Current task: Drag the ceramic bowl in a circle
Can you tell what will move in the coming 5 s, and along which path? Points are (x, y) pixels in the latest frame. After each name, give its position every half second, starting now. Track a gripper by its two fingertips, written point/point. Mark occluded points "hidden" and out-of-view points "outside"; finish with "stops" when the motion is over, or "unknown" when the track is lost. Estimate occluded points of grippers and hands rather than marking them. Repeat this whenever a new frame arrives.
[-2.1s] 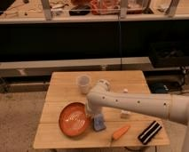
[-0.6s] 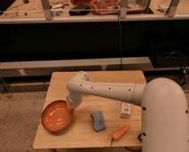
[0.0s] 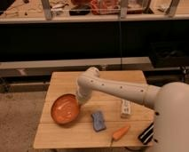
orange ceramic bowl: (66, 109) (82, 112) (71, 121) (60, 130) (54, 124) (59, 112) (72, 106) (75, 117) (68, 128) (56, 124) (59, 113)
robot's right gripper: (81, 106)/(80, 106) (97, 111)/(96, 111) (97, 120)/(96, 120) (78, 126)/(77, 126) (66, 121)/(65, 121) (73, 106)/(72, 106) (88, 104)/(87, 104) (92, 115)/(91, 115) (85, 125)/(84, 126) (70, 118)/(69, 119) (74, 109)/(72, 109)

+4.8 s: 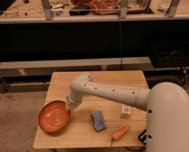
orange ceramic bowl: (54, 117) (68, 110) (84, 110) (85, 117) (74, 118) (62, 119) (61, 109) (70, 110) (80, 114) (70, 123) (55, 127)
robot's right gripper: (70, 112)/(69, 112) (84, 107)/(82, 107) (100, 108)/(99, 108) (101, 117)/(99, 117) (82, 125)/(81, 125) (71, 119)/(70, 119) (75, 104)/(74, 104) (87, 101)/(86, 101) (97, 110)/(96, 110) (88, 119)/(87, 119) (71, 120)/(70, 120)

